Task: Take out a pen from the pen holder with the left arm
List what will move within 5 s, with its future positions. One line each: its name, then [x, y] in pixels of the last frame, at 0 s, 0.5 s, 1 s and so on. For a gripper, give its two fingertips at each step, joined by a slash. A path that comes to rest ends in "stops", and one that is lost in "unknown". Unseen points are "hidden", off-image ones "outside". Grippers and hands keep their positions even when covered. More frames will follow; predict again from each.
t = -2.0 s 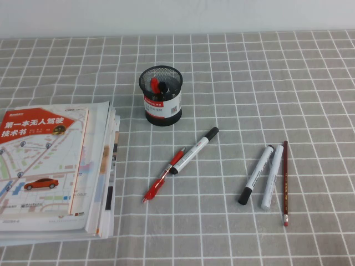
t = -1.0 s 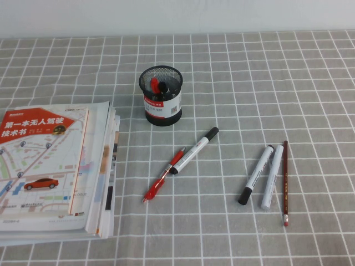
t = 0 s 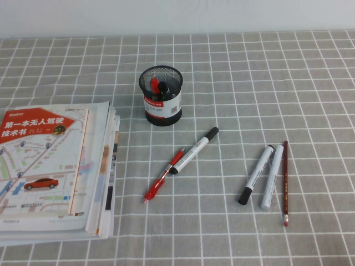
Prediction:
black robot gripper: outside outside [95, 69]/[93, 81] [149, 73]/[146, 79] [151, 77]/[146, 90] [145, 81]/[142, 93] [143, 82]/[141, 94] [147, 93]/[151, 101] [149, 91]/[155, 99] [146, 72]/[159, 90] [149, 73]/[157, 86]

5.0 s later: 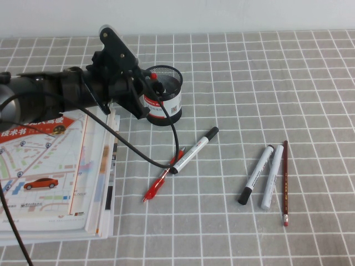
silver-grey pen: [155, 99] [156, 99] [155, 98] [155, 80] hidden [187, 115] [231, 185] [233, 178] [236, 177] [239, 172] [242, 165]
black robot gripper: [149, 73]/[157, 86] [150, 75]/[155, 84] [148, 78]/[151, 84] [151, 52]/[150, 58] outside [183, 70]/[179, 83] [239, 142]/[236, 155] [243, 140]/[237, 152] [246, 134]/[241, 148] [254, 130]/[249, 142] [264, 126]/[259, 134]

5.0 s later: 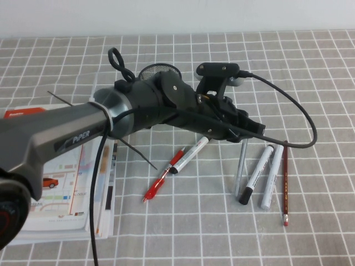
silver-grey pen: [242, 165] [241, 171] [237, 182] stops
black robot gripper: [264, 126]/[259, 134] [267, 131]/[259, 140] [266, 145]/[257, 155] [266, 147]/[258, 155] [257, 119]/[269, 136] [229, 89]/[234, 121] [147, 135]/[135, 209] [94, 115]/[85, 215] [17, 197]/[4, 265] outside outside

